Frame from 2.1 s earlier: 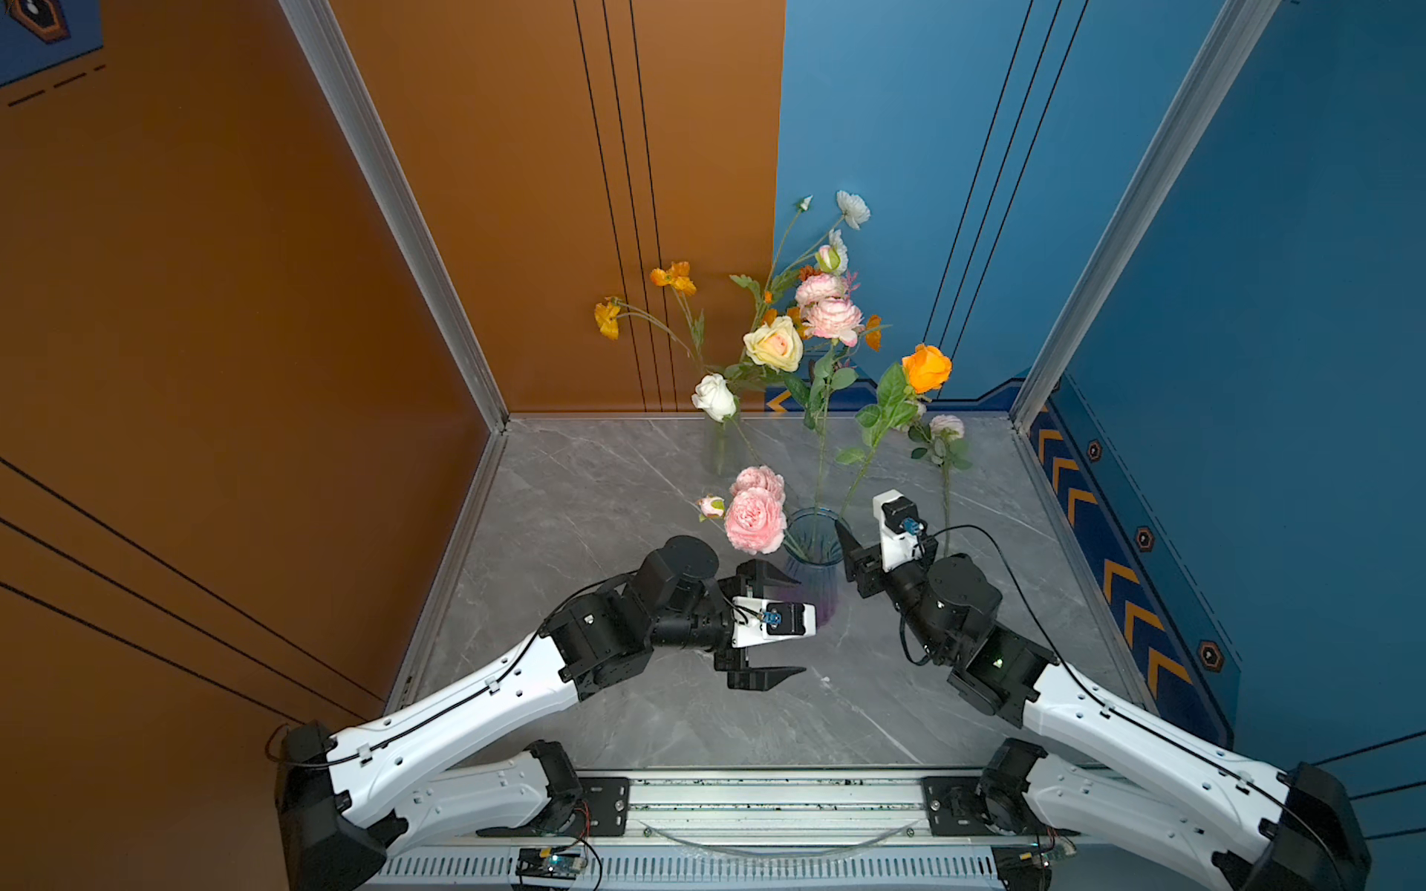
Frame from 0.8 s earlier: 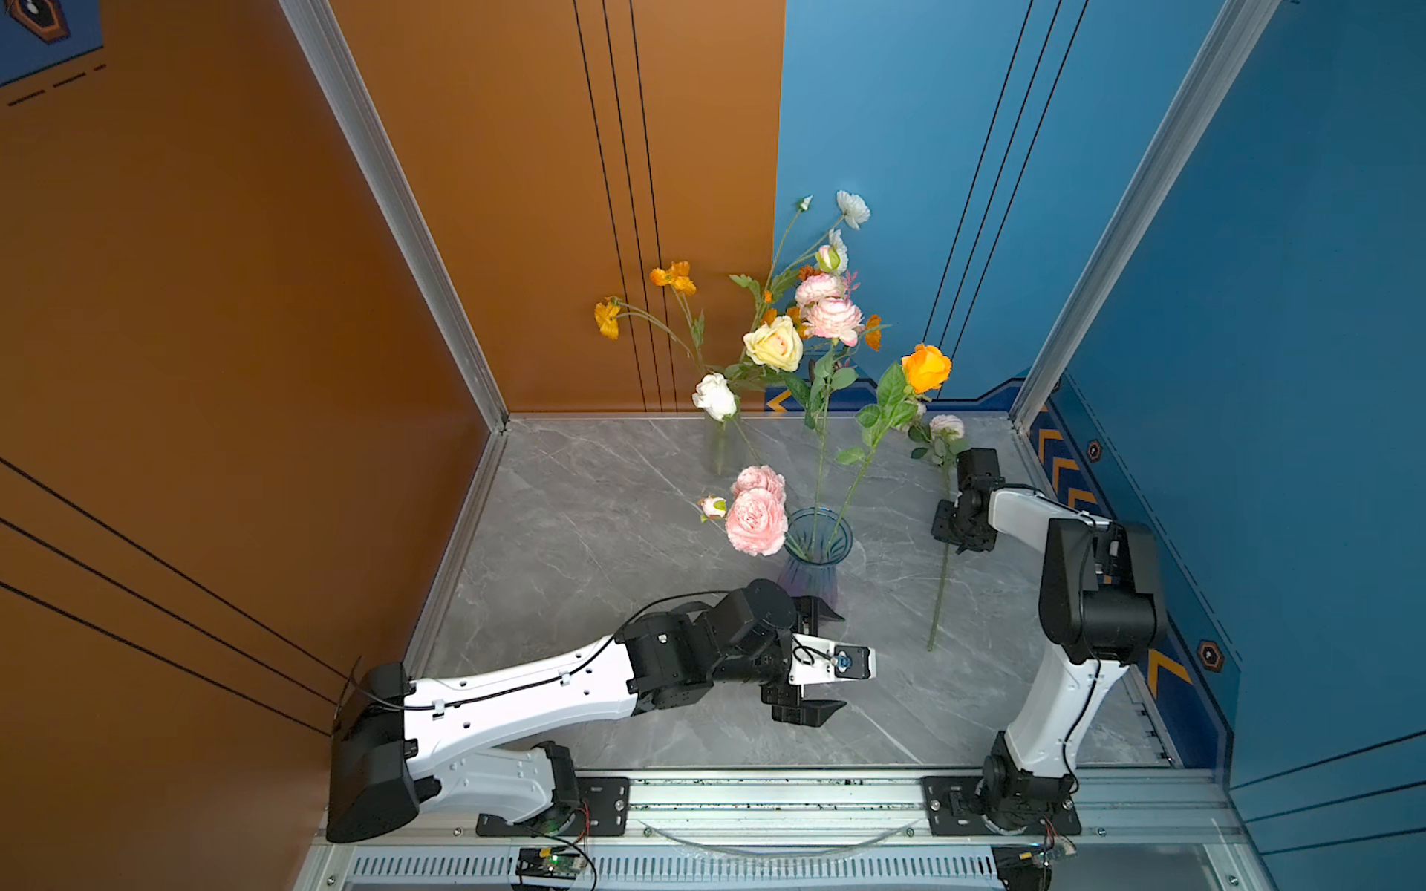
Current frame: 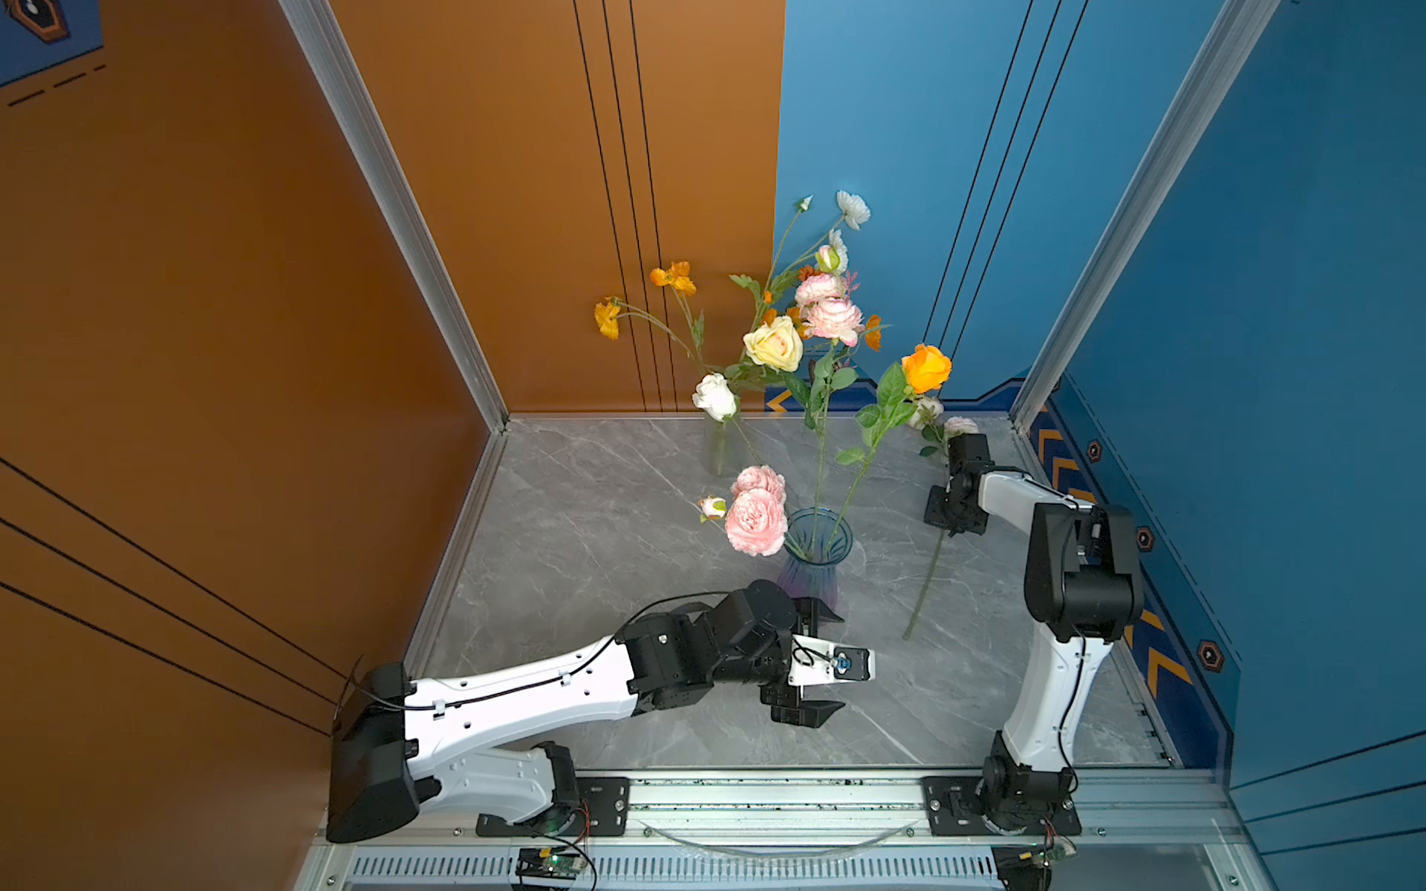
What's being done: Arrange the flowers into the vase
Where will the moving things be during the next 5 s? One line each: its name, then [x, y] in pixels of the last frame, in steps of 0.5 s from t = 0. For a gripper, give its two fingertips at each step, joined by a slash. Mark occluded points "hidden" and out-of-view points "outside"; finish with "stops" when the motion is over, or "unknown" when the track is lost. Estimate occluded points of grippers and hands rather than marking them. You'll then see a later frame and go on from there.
long pale pink flower stem: [938, 503] [951, 501] [965, 499] [973, 483] [1005, 423] [1023, 298] [899, 267] [846, 282] [841, 328] [839, 365] [841, 386]
robot's left gripper: [841, 624]/[841, 702] [840, 622]/[839, 701] [837, 617]/[837, 698] [836, 615]/[836, 697] [818, 596]/[822, 680] [804, 608]/[817, 689] [789, 608]/[813, 686] [785, 610]/[811, 688] [786, 613]/[812, 690] [780, 609]/[808, 683] [778, 601]/[810, 671]
robot's right gripper: [943, 521]/[945, 522] [949, 527]/[951, 527] [971, 518]/[973, 519] [974, 507]/[976, 508] [1004, 472]/[1006, 472] [1006, 406]/[1008, 406] [905, 373]/[908, 373] [842, 398]/[844, 398] [844, 443]/[847, 442] [851, 472]/[853, 472] [845, 494]/[847, 493]

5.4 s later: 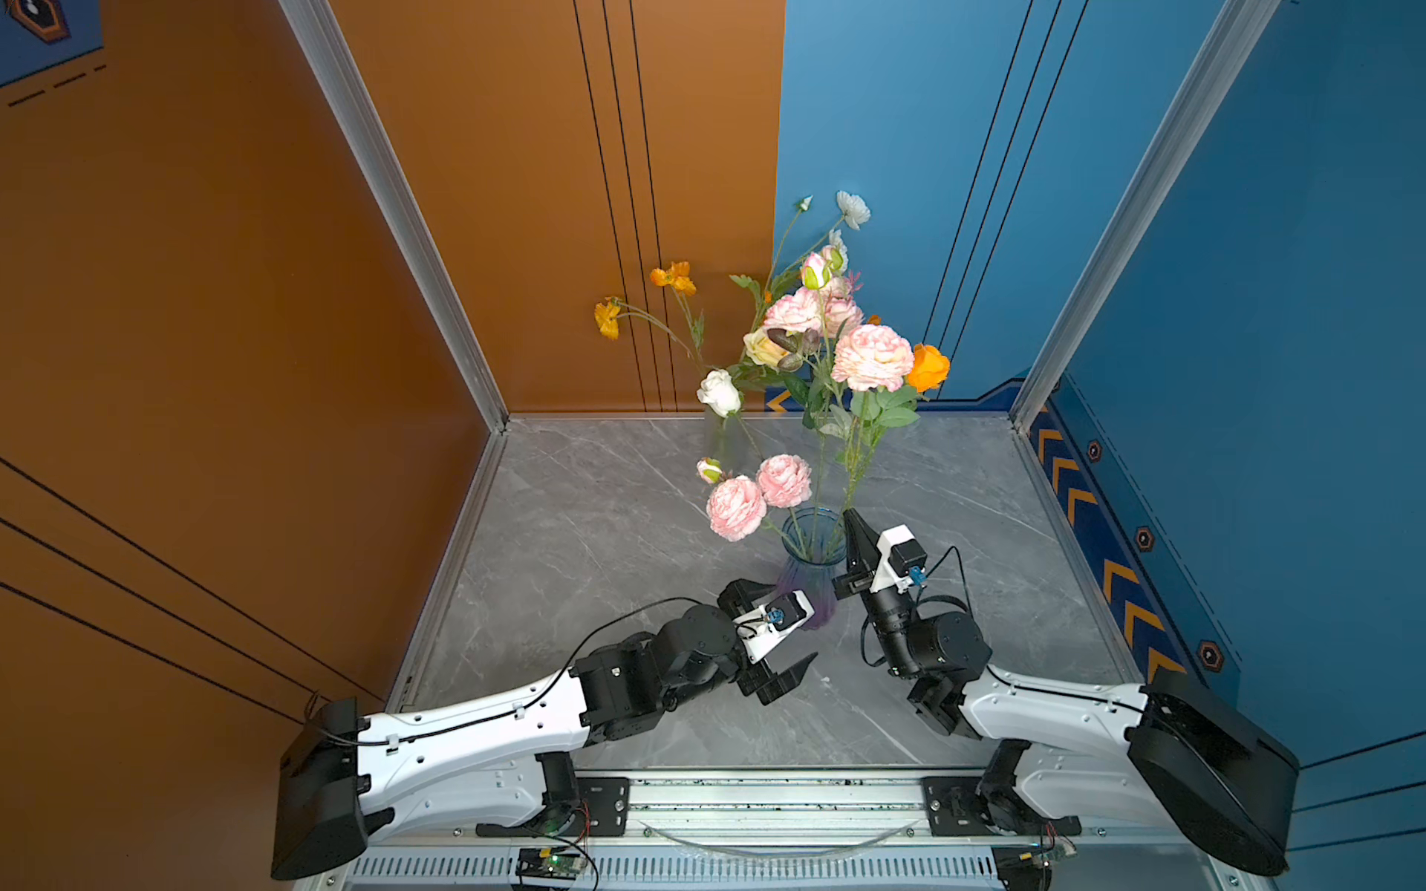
long pale pink flower stem: [842, 403] [844, 414] [861, 406] [862, 405] [862, 405] [862, 405] [857, 395] [866, 383] [921, 364] [1027, 401] [1116, 420]
blue and purple glass vase: [813, 566] [813, 566] [813, 566] [813, 566] [813, 566] [811, 566] [807, 568] [820, 564] [857, 540] [900, 510] [935, 467]
short pink flower stem: [760, 503] [755, 506] [755, 506] [755, 506] [755, 506] [755, 506] [757, 491] [764, 486] [807, 464] [882, 461] [905, 395]
tall pink flower stem: [829, 368] [833, 370] [833, 370] [833, 370] [833, 370] [833, 370] [832, 366] [842, 356] [891, 311] [939, 255] [933, 260]
orange rose: [894, 414] [889, 412] [885, 408] [885, 408] [885, 408] [885, 408] [885, 409] [897, 401] [969, 376] [1093, 380] [1066, 379]
white rose: [731, 417] [731, 417] [731, 417] [731, 417] [731, 417] [731, 417] [745, 402] [754, 395] [773, 380] [790, 394] [863, 313]
robot's left gripper: [776, 588]/[813, 652] [784, 582]/[823, 643] [772, 590]/[811, 649] [776, 581]/[819, 635] [763, 592]/[803, 652] [759, 596]/[797, 656] [761, 597]/[798, 657] [768, 588]/[805, 650] [773, 585]/[809, 648] [790, 573]/[824, 639] [787, 559]/[820, 623]
robot's right gripper: [847, 512]/[849, 512] [844, 532]/[851, 529] [867, 577]/[925, 554] [833, 622]/[883, 592] [800, 586]/[841, 552] [785, 570]/[823, 536] [787, 556]/[811, 534] [799, 552]/[828, 530] [831, 527]/[862, 502] [885, 482]/[927, 468] [925, 431]/[966, 431]

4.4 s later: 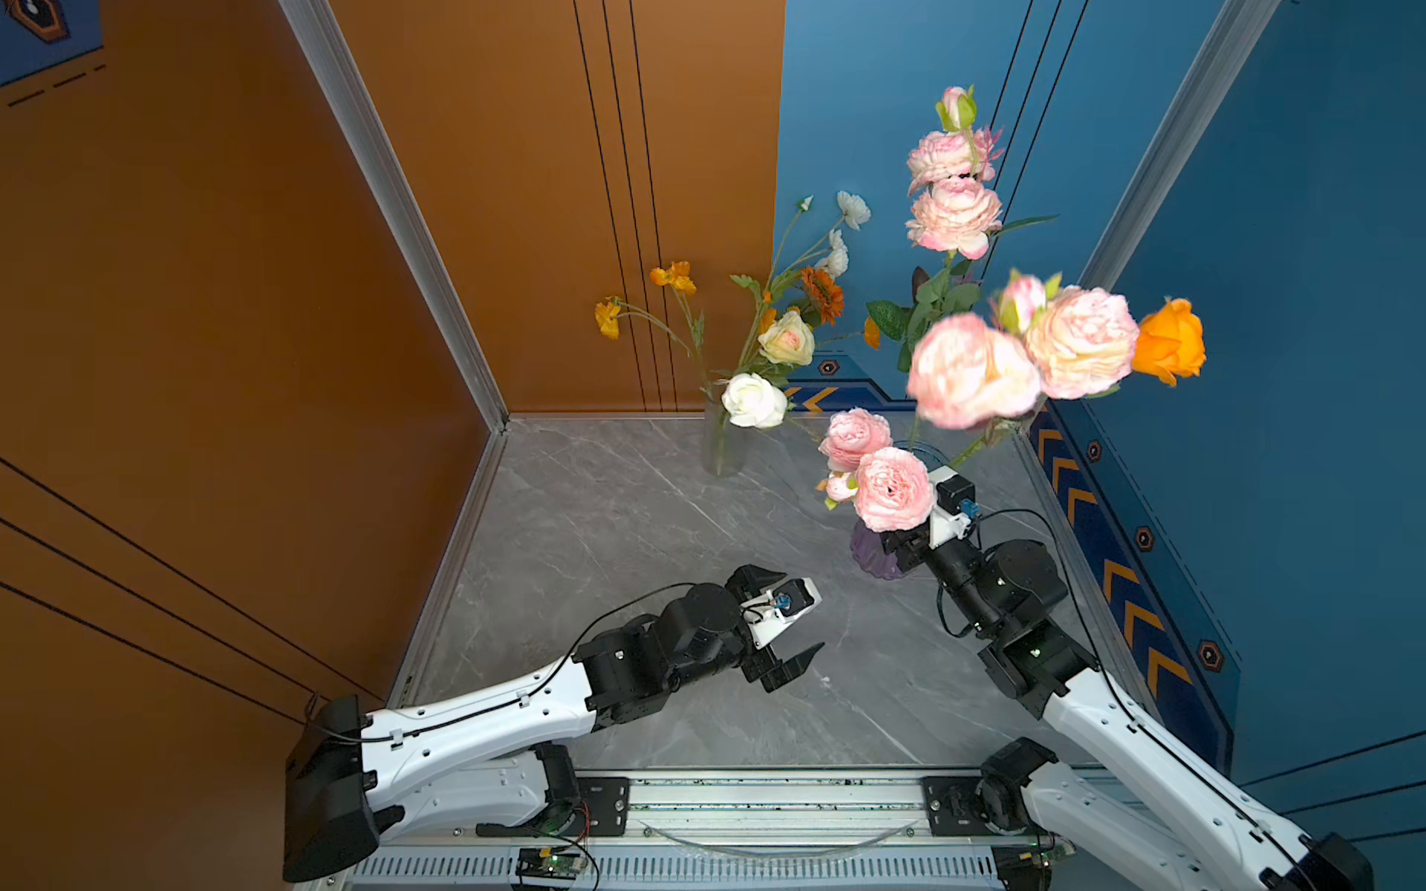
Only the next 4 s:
long pale pink flower stem: [1003, 396] [1123, 419] [1090, 424] [1066, 421] stops
blue and purple glass vase: [891, 519] [936, 472] [933, 448] [928, 438] stops
short pink flower stem: [878, 477] [900, 396] [922, 387] [927, 378] [921, 371] stops
tall pink flower stem: [942, 254] [927, 261] [957, 256] [970, 257] stops
orange rose: [1101, 381] [1063, 379] [1079, 379] [1077, 373] [1064, 363] stops
white rose: [773, 414] [858, 314] [882, 311] [894, 306] [898, 299] [904, 294] stops
robot's left gripper: [785, 577]/[819, 643] [792, 564]/[824, 630] [779, 552]/[811, 611] [793, 545]/[825, 603] [794, 544]/[825, 601] [790, 540]/[822, 599] [720, 512]/[767, 557] [534, 562]/[594, 558] [553, 552]/[608, 549]
robot's right gripper: [873, 492]/[913, 473] [921, 440]/[963, 438] [929, 408]/[966, 411] [927, 408]/[961, 413] [917, 403]/[958, 408] [914, 411]/[967, 419] [907, 463]/[963, 470] [922, 519]/[983, 527] [938, 560]/[996, 570]

